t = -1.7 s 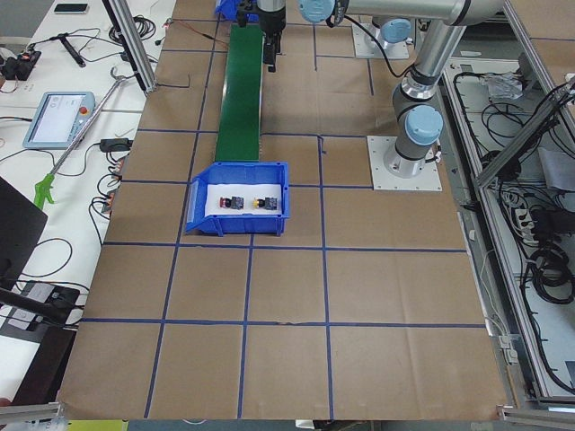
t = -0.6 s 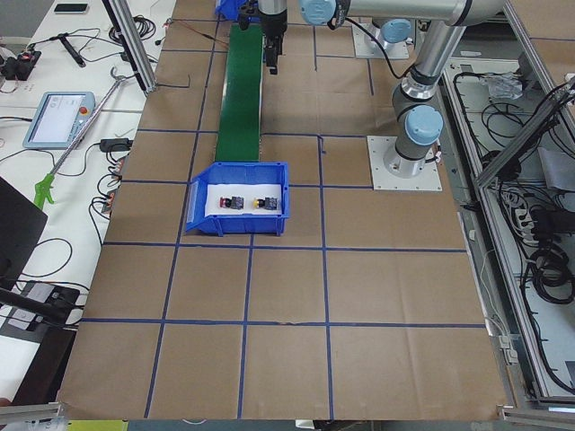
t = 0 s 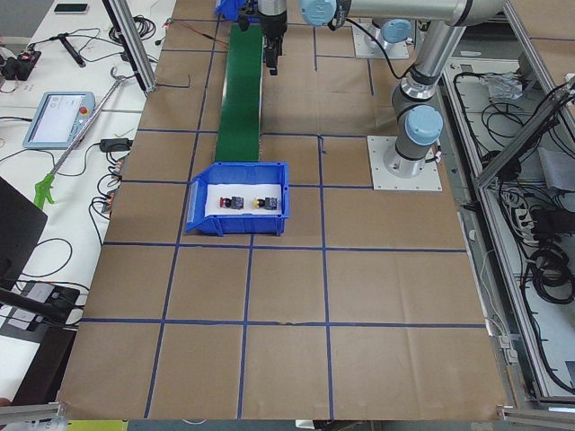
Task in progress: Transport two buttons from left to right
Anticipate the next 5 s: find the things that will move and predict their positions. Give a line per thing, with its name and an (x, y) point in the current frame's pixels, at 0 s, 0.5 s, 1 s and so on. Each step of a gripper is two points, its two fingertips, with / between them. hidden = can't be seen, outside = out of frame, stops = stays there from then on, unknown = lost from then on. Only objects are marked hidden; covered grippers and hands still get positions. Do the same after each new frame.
yellow push button: (266, 204) (266, 204) (266, 204) (266, 204) (266, 204) (266, 204) (266, 204) (266, 204) (266, 204) (265, 202) (261, 186)
robot's left gripper: (274, 75)/(279, 57) (268, 94)/(271, 74) (265, 137)/(267, 114) (266, 174)/(268, 148) (262, 190)/(265, 165) (260, 202)/(262, 178) (259, 208)/(261, 186) (260, 213)/(262, 191) (261, 212)/(262, 193) (261, 206)/(261, 199) (257, 198)/(258, 190)

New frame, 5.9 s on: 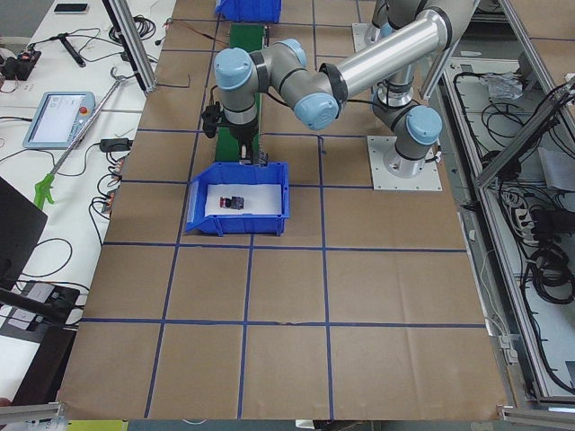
yellow push button: (254, 159) (243, 121) (239, 119) (237, 122) (236, 122) (236, 121) (236, 120) (237, 116) (237, 112) hidden hidden
robot's left gripper: (250, 165)/(250, 156) (238, 124)/(238, 117) (233, 114)/(234, 108) (232, 124)/(232, 118) (234, 129)/(234, 123) (229, 128)/(229, 116) (230, 110)/(230, 92) (235, 95)/(236, 76) (228, 124)/(231, 103) (227, 162)/(232, 139) (229, 185)/(233, 160)

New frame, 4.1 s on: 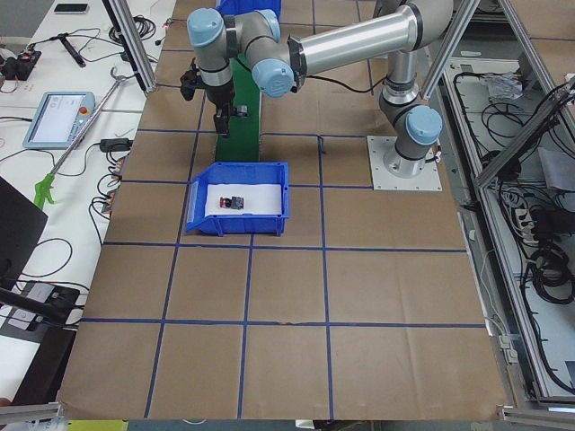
yellow push button: (237, 110) hidden hidden hidden hidden (239, 90) (239, 86) (239, 82) (240, 78) (240, 75) (240, 71)
red push button: (232, 203) (232, 203) (232, 203) (232, 203) (232, 203) (232, 203) (232, 203) (232, 202) (232, 196) (233, 181) (236, 156)
robot's left gripper: (227, 136)/(231, 115) (227, 172)/(232, 148) (229, 188)/(233, 163) (225, 201)/(229, 178) (222, 210)/(226, 188) (220, 209)/(224, 187) (222, 211)/(227, 189) (224, 208)/(227, 195) (224, 204)/(225, 196) (230, 187)/(231, 179) (236, 164)/(238, 156)

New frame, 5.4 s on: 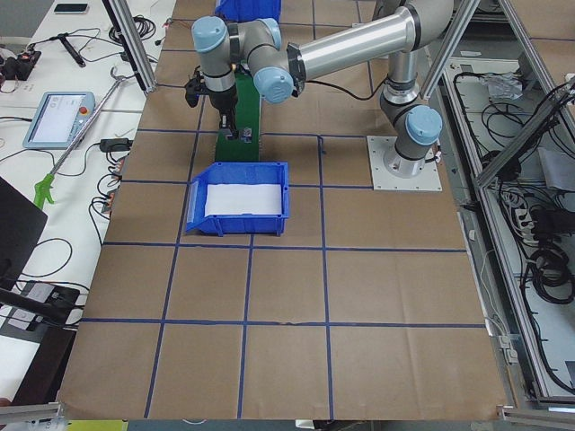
yellow push button: (241, 68) hidden hidden hidden hidden hidden hidden (243, 42) (243, 40) (243, 37) (243, 35)
red push button: (239, 135) (238, 130) (237, 124) (236, 124) (236, 125) (236, 126) (237, 122) (237, 118) (237, 114) (237, 110) (238, 105)
robot's left gripper: (232, 138)/(233, 131) (231, 123)/(231, 117) (230, 126)/(230, 119) (231, 132)/(231, 126) (231, 134)/(231, 127) (227, 125)/(228, 108) (244, 98)/(246, 81) (264, 76)/(269, 59) (274, 82)/(276, 65) (272, 81)/(271, 62) (272, 81)/(270, 62)
robot's right gripper: outside outside outside outside (276, 7)/outside (266, 13)/(268, 1) (262, 15)/(264, 3) (258, 22)/(260, 10) (248, 35)/(251, 24) (245, 37)/(248, 25) (247, 42)/(250, 32)

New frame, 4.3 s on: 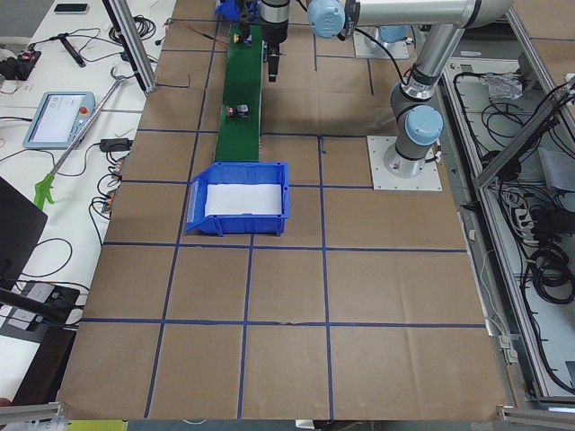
red push button: (237, 111) (238, 107) (238, 103) (238, 99) (239, 96) (239, 92) (239, 88) (240, 85) (240, 81) (240, 78) (240, 74)
robot's right gripper: (245, 35)/(249, 24) (246, 41)/(249, 30) (251, 41)/(253, 33) (247, 19)/(248, 14) outside outside outside (271, 2)/outside (271, 4)/outside outside outside

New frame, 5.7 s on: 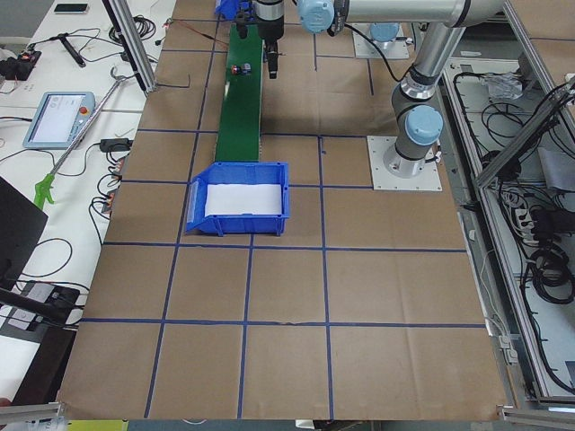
red push button: (241, 69) (241, 66) (242, 63) (242, 60) (242, 57) (242, 53) (243, 50) (243, 47) (243, 44) (243, 41) (244, 38)
robot's right gripper: outside (262, 3)/outside (260, 9)/outside (260, 9)/outside (254, 13)/(258, 1) (247, 21)/(251, 10) (245, 31)/(249, 20) (242, 37)/(246, 27) (240, 45)/(244, 35) stops

